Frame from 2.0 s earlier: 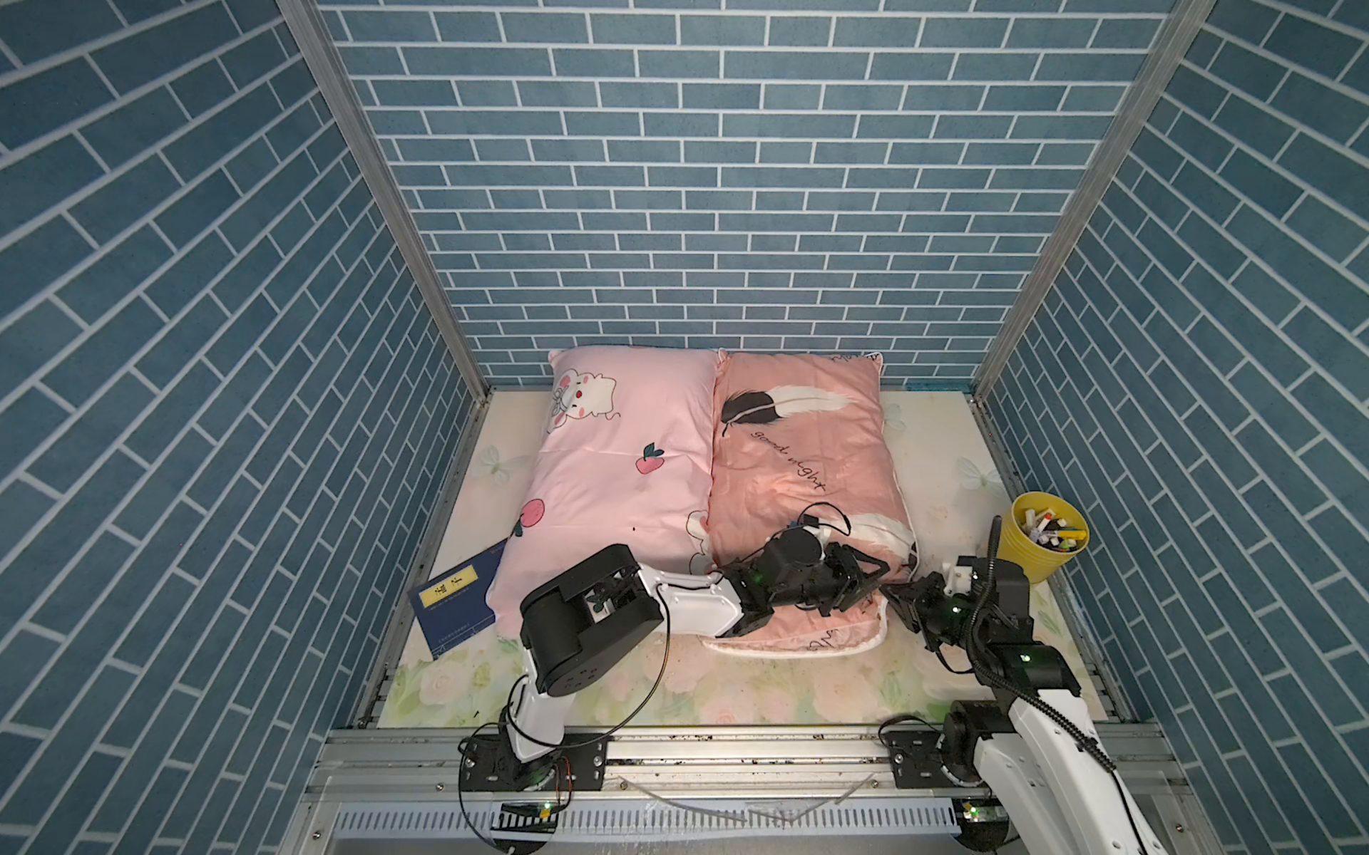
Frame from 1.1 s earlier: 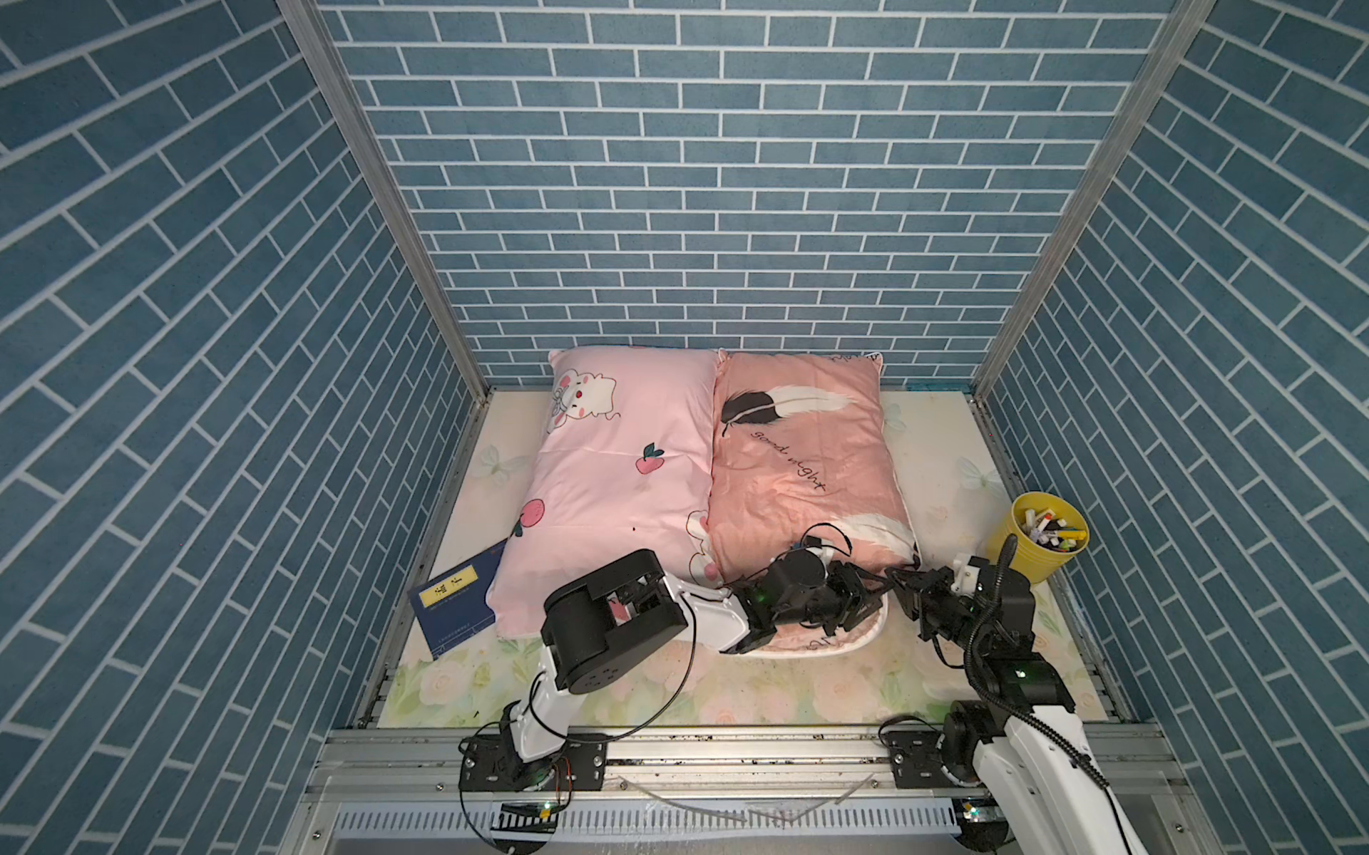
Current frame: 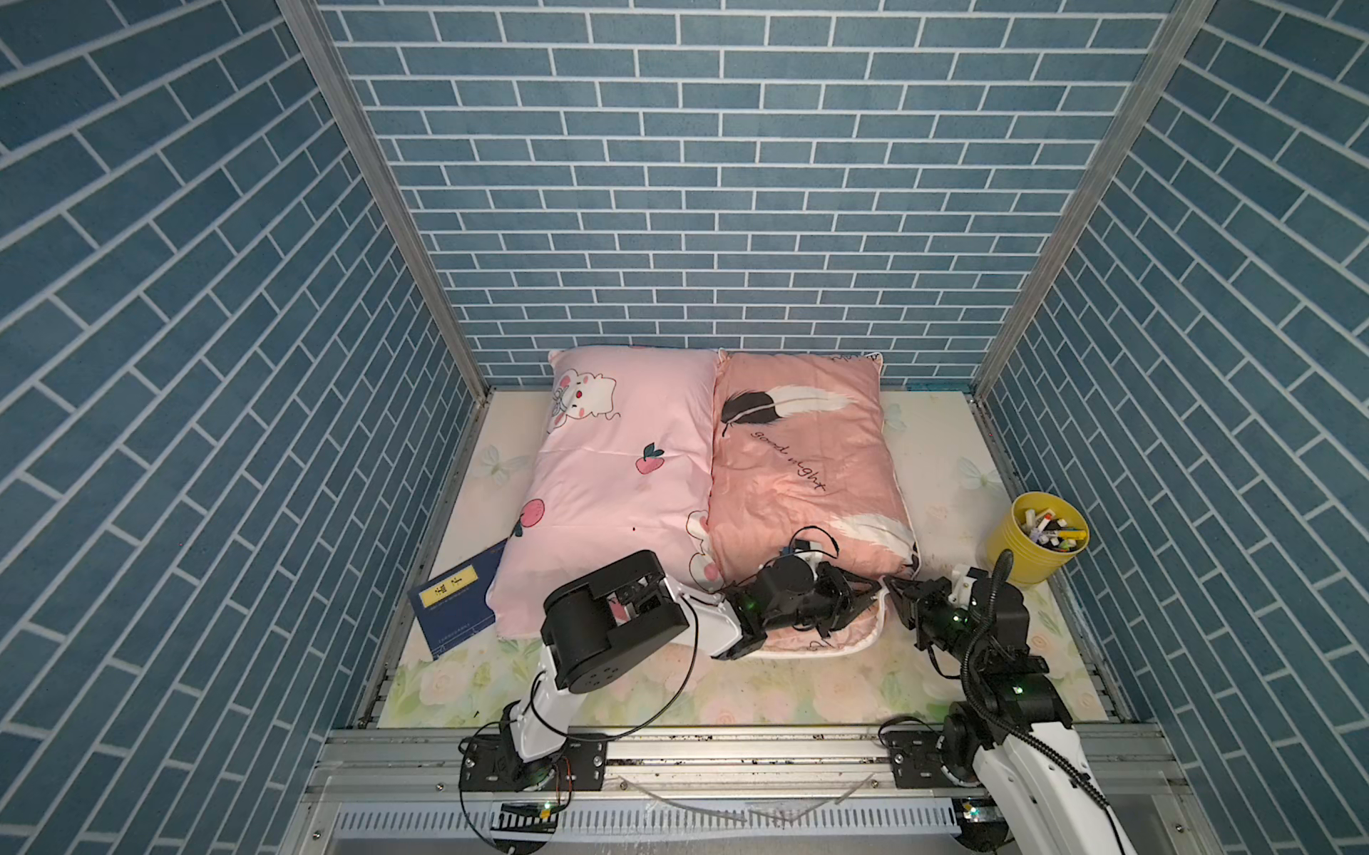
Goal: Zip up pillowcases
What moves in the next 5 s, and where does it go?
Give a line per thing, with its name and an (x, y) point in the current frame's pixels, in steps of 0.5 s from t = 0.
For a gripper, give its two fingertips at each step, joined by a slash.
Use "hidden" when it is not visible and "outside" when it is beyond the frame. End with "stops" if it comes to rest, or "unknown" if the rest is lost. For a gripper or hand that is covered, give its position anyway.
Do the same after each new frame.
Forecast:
robot's left gripper: (875, 595)/(880, 586) (877, 596)/(880, 589) (882, 600)/(884, 596) (882, 600)/(882, 600) (888, 603)/(888, 603) (886, 604)/(886, 604) (884, 605)/(884, 605) (879, 605)/(879, 605) (881, 600)/(881, 600) (869, 572)/(869, 572) (855, 533)/(855, 533)
robot's right gripper: (885, 580)/(885, 581) (886, 580)/(886, 581) (887, 579)/(887, 580) (888, 579)/(888, 579) (891, 579)/(891, 580) (908, 560)/(909, 560) (926, 549)/(926, 550) (936, 543)/(937, 543) (940, 533)/(940, 534) (911, 527)/(938, 550) (895, 533)/(919, 550)

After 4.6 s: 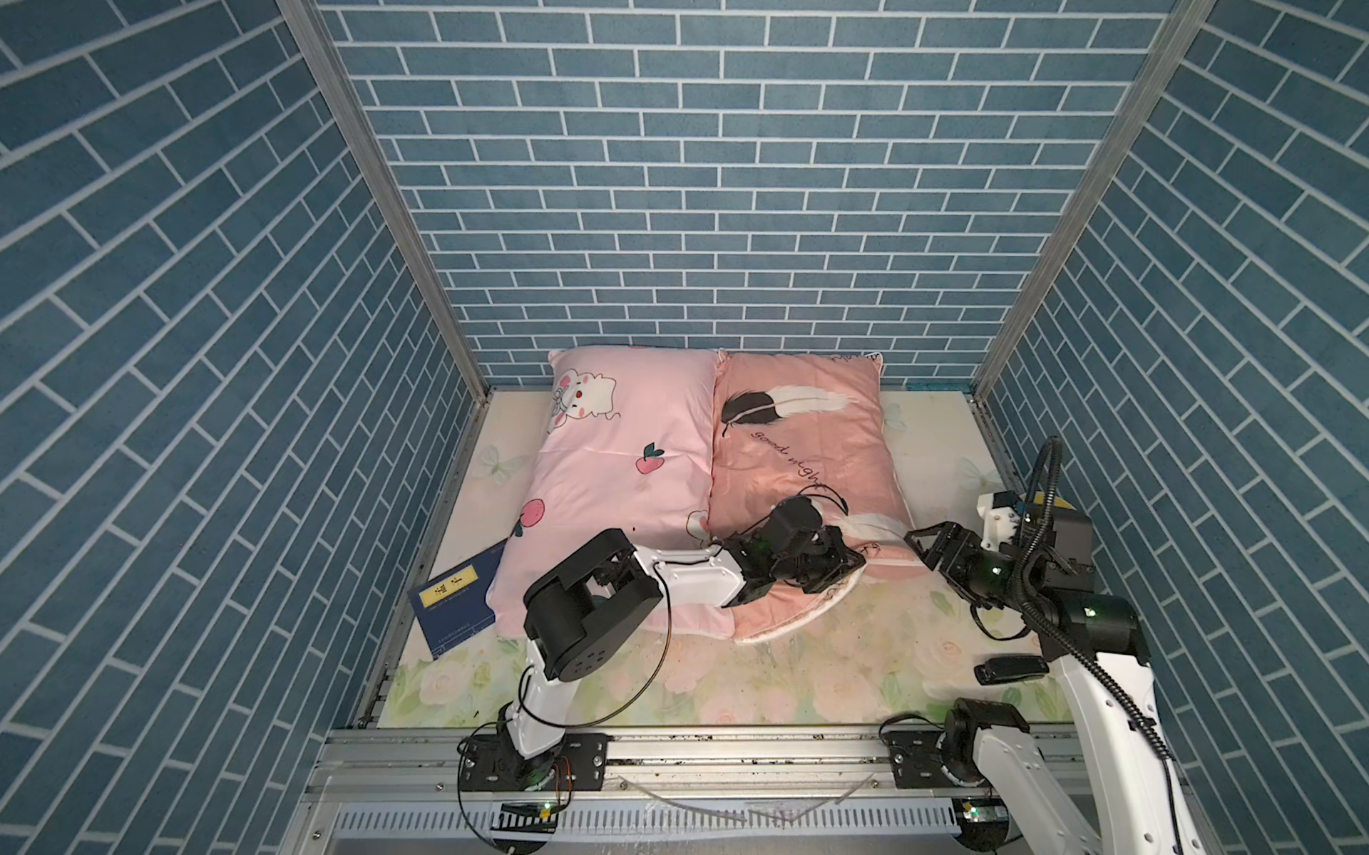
robot's left gripper: (864, 560)/(864, 560) (852, 527)/(852, 527) (852, 509)/(852, 509) (857, 514)/(857, 514) (858, 516)/(858, 516) (866, 515)/(866, 515) (868, 543)/(868, 543) (882, 591)/(882, 591) (884, 590)/(884, 590) (850, 610)/(850, 610) (812, 618)/(812, 618)
robot's right gripper: (908, 537)/(935, 560) (899, 520)/(923, 533) (859, 559)/(869, 565) (839, 532)/(850, 539) (844, 534)/(845, 535) (848, 557)/(848, 557) (869, 566)/(884, 576) (893, 572)/(911, 584) (922, 571)/(924, 572) (959, 547)/(961, 548) (941, 548)/(942, 549)

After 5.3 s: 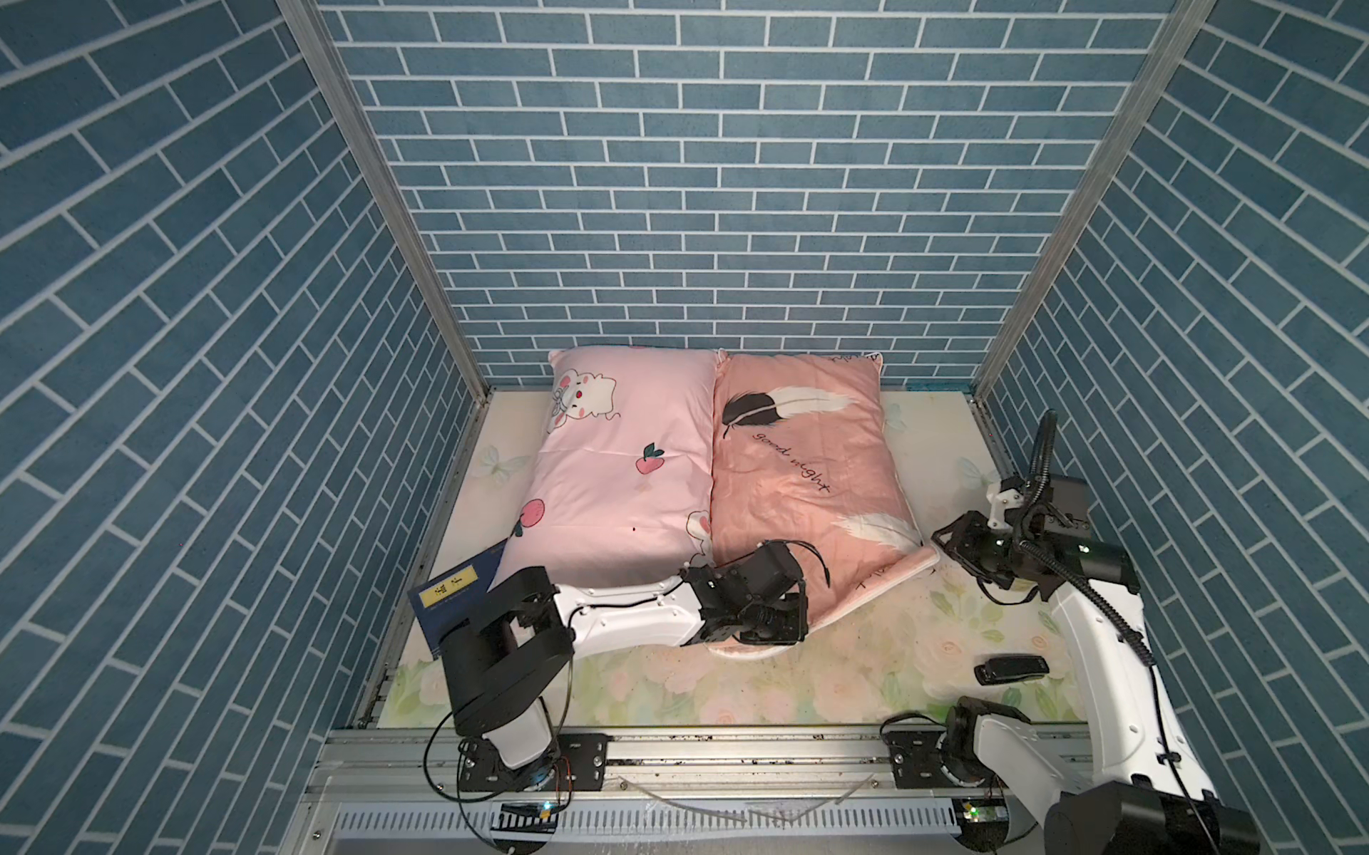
robot's left gripper: (807, 630)/(807, 630) (844, 586)/(844, 586) (858, 569)/(858, 569) (856, 554)/(856, 554) (855, 550)/(855, 550) (857, 546)/(857, 546) (862, 544)/(862, 544) (867, 549)/(867, 549) (839, 577)/(839, 577) (848, 595)/(848, 595) (844, 601)/(844, 601)
robot's right gripper: (933, 537)/(948, 548) (881, 587)/(893, 600) (843, 588)/(853, 599) (840, 572)/(849, 580) (832, 575)/(842, 584) (826, 567)/(827, 568) (829, 573)/(830, 573) (835, 591)/(842, 596) (858, 591)/(872, 603) (854, 576)/(866, 591) (858, 589)/(859, 589)

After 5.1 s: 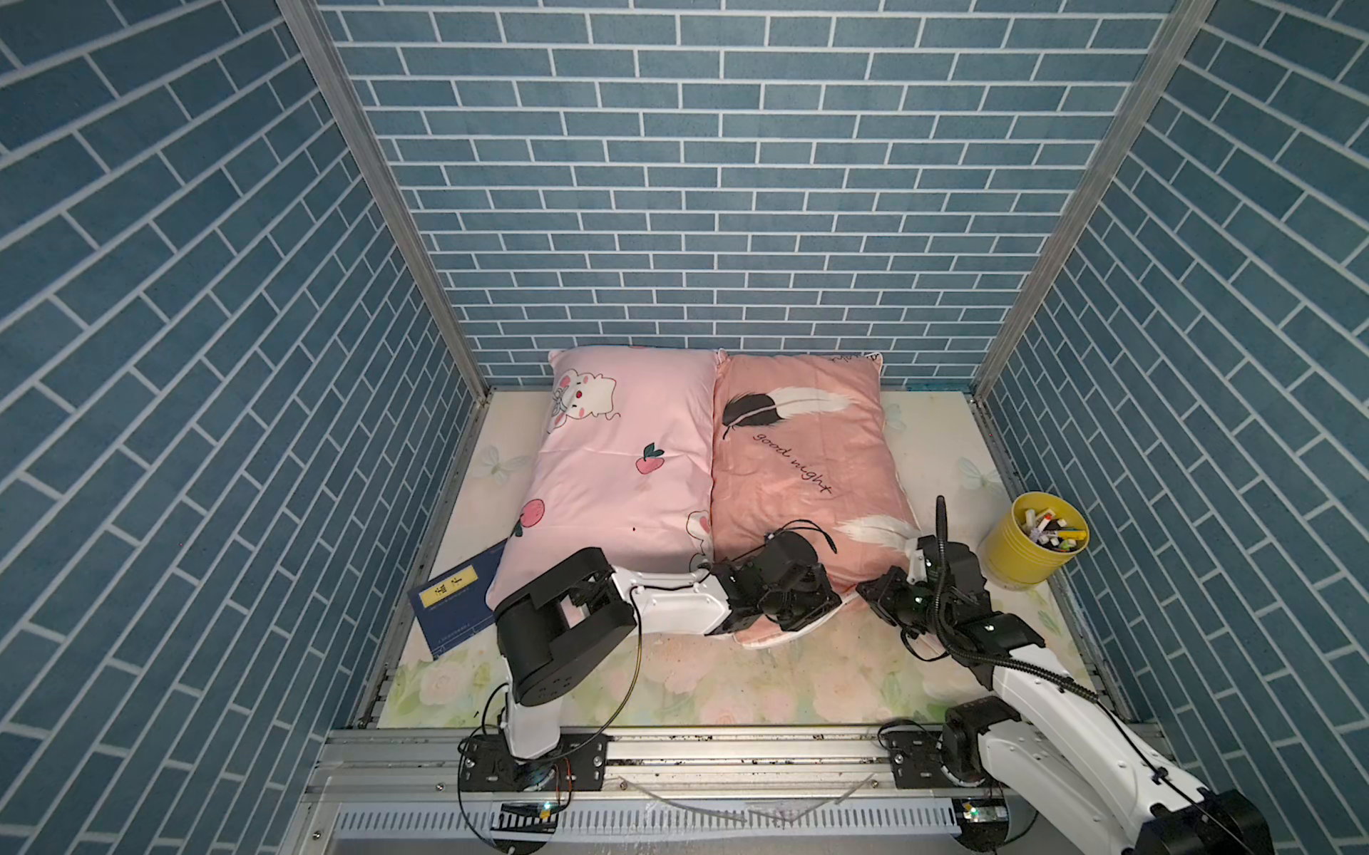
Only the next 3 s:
robot's left gripper: (840, 603)/(840, 603) (807, 622)/(807, 622) (755, 657)/(755, 657) (677, 588)/(736, 588) (486, 547)/(548, 532) (507, 516)/(563, 507) (511, 499)/(565, 490)
robot's right gripper: (860, 587)/(860, 587) (861, 591)/(862, 591) (878, 581)/(879, 581) (893, 513)/(945, 529) (915, 497)/(972, 509) stops

